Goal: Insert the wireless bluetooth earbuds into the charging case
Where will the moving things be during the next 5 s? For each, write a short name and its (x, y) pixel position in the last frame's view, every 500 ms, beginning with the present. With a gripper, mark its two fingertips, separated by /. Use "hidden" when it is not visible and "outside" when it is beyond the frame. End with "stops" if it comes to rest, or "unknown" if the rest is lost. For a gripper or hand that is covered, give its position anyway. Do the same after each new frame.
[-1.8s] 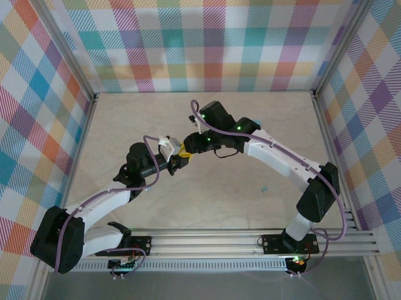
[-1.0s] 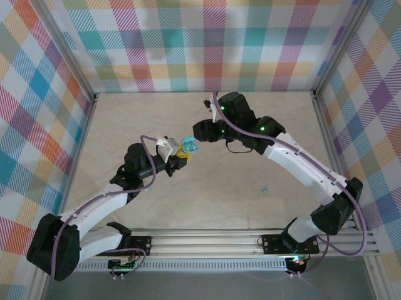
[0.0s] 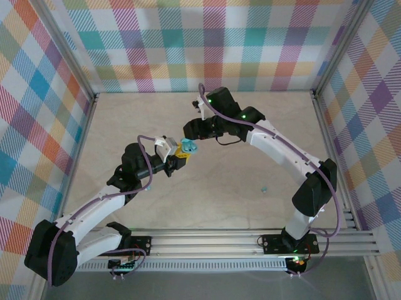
teal earbud charging case: (189, 146) (189, 146) (189, 143) (190, 137) (189, 136) (188, 137) (184, 138) (180, 140) stops
robot's left gripper: (185, 148)/(189, 154) (185, 147)/(189, 152) (184, 145)/(188, 149) (186, 138)/(190, 142) (186, 137)/(190, 141) (186, 136)/(191, 142) (165, 132)/(184, 145) (145, 148)/(166, 150) (144, 159)/(165, 159) (145, 160)/(165, 161) (157, 159)/(176, 158)
robot's right gripper: (184, 134)/(192, 133) (187, 140)/(195, 139) (201, 132)/(210, 133) (194, 132)/(199, 136) (189, 133)/(193, 138) (188, 135)/(190, 138) (184, 125)/(187, 127) (176, 138)/(180, 140) (173, 139)/(181, 141) (182, 138)/(192, 139) (212, 120)/(225, 120)

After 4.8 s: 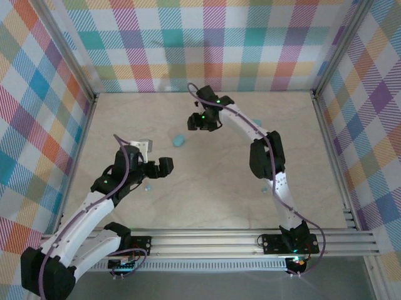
teal earbud charging case: (254, 124) (254, 124) (254, 125) (253, 125) (252, 127) (243, 137) (229, 152) (214, 166) stops
robot's left gripper: (150, 161)/(170, 161) (166, 157)/(182, 155) (178, 152)/(193, 150) (178, 152)/(193, 150) (177, 150)/(192, 149) (171, 156)/(186, 158) (166, 163)/(181, 166) (165, 161)/(182, 166) (166, 155)/(183, 163) stops
robot's right gripper: (192, 128)/(203, 128) (241, 115)/(254, 116) (245, 121)/(259, 120) (245, 126)/(260, 125) (247, 126)/(258, 125) (224, 146)/(234, 144) (205, 171)/(217, 163) (206, 167)/(220, 164) (205, 168)/(222, 166) (203, 166)/(217, 164) (204, 165)/(216, 163)

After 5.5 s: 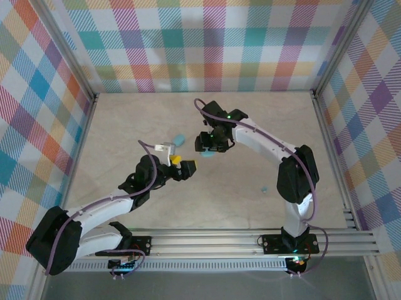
teal earbud charging case: (208, 152) (215, 178) (215, 177) (215, 177) (215, 177) (216, 176) (211, 159) (209, 160) (206, 160) (202, 156) (197, 151)
robot's left gripper: (181, 157)/(195, 161) (168, 157)/(185, 161) (186, 162)/(199, 174) (207, 172)/(213, 185) (210, 175)/(213, 184) (210, 176)/(212, 180) (206, 161)/(208, 166) (204, 161)/(207, 167) (202, 161)/(205, 167) (195, 154)/(202, 165) (183, 142)/(192, 154)
robot's right gripper: (200, 150)/(212, 150) (207, 176)/(220, 173) (209, 166)/(225, 165) (233, 165)/(248, 169) (232, 163)/(246, 168) (230, 159)/(242, 166) (218, 159)/(227, 164) (210, 158)/(218, 162) (207, 159)/(211, 162) (203, 157)/(205, 159) (199, 146)/(201, 148)

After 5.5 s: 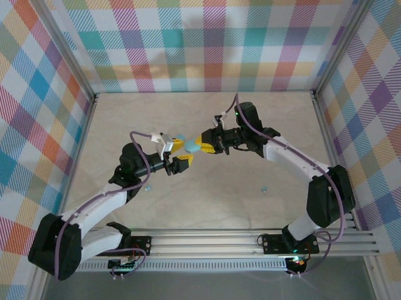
robot's left gripper: (185, 144)/(192, 155) (188, 141)/(192, 150) (189, 141)/(193, 150) (190, 141)/(193, 148) (190, 139)/(194, 148) (193, 140)/(196, 149) (194, 142)/(196, 147) (190, 143)/(192, 148) (187, 149)/(189, 155) stops
robot's right gripper: (197, 143)/(199, 146) (196, 144)/(197, 147) (196, 141)/(198, 144) (197, 141)/(198, 145) (198, 141)/(199, 145) (198, 141)/(199, 144) (198, 139)/(200, 144) (200, 133)/(205, 140) (199, 152)/(209, 144) (196, 155)/(206, 145) (194, 147)/(206, 137)

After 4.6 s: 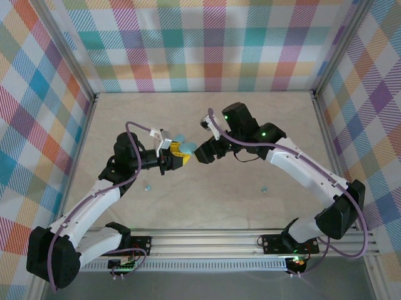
robot's right gripper: (196, 153)/(207, 144) (193, 145)/(205, 136) (195, 155)/(205, 145) (191, 156)/(200, 147) (192, 149)/(202, 141) (193, 148)/(203, 140) (193, 158)/(196, 146) (195, 158)/(195, 152) (192, 156)/(193, 151) (190, 148)/(195, 141) (191, 144)/(200, 138)

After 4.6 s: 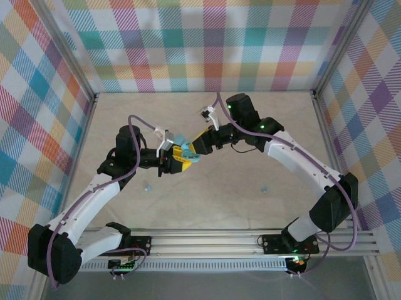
small teal earbud: (264, 189) (264, 189) (264, 189) (264, 189) (264, 189) (264, 189) (264, 189) (264, 190) (263, 190) hidden (192, 154)
robot's right gripper: (190, 147)/(196, 140) (192, 143)/(200, 137) (199, 141)/(210, 135) (232, 147)/(247, 147) (261, 182)/(271, 185) (257, 186)/(267, 189) (260, 187)/(267, 189) (260, 189)/(265, 191) (257, 187)/(260, 188) (224, 154)/(227, 153) (197, 155)/(198, 153)

